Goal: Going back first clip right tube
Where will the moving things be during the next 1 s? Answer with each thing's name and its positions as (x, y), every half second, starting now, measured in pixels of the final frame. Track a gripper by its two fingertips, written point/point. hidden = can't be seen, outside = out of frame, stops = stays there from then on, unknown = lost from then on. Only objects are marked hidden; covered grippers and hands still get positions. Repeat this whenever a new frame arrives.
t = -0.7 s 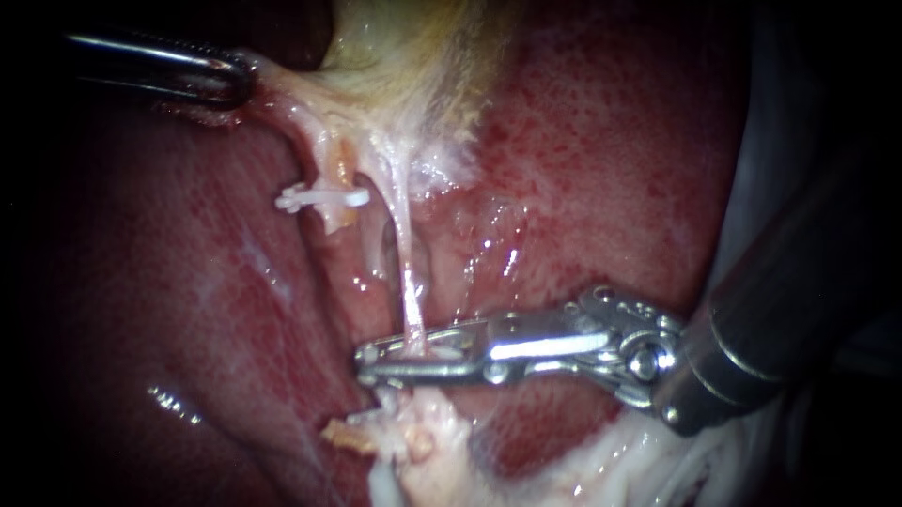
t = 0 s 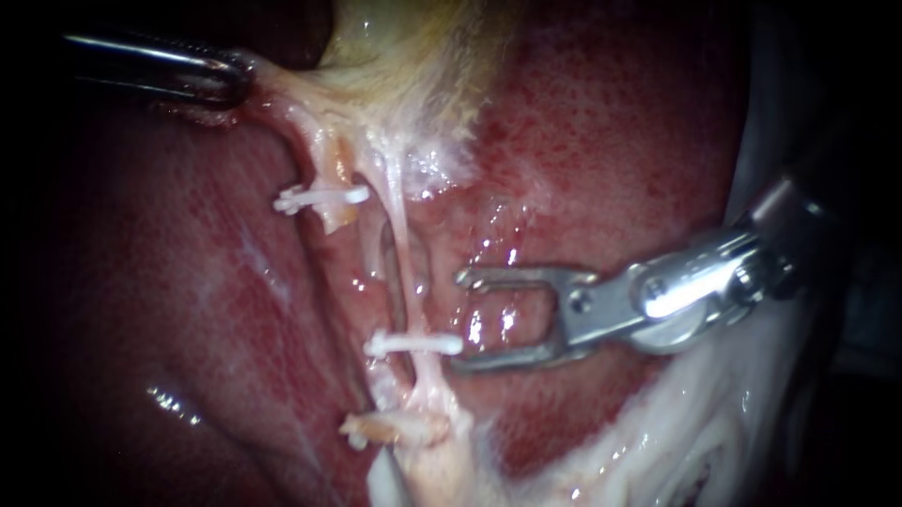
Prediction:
white surgical clip: (413, 344) (424, 345) (443, 348)
gallbladder with tubes: (389, 96) (403, 100) (426, 107)
left gripper: (248, 69)/(241, 96) (273, 88)/(265, 114) (314, 117)/(306, 142)
right gripper: (459, 276)/(455, 365) (538, 247)/(537, 341) (567, 239)/(571, 335)

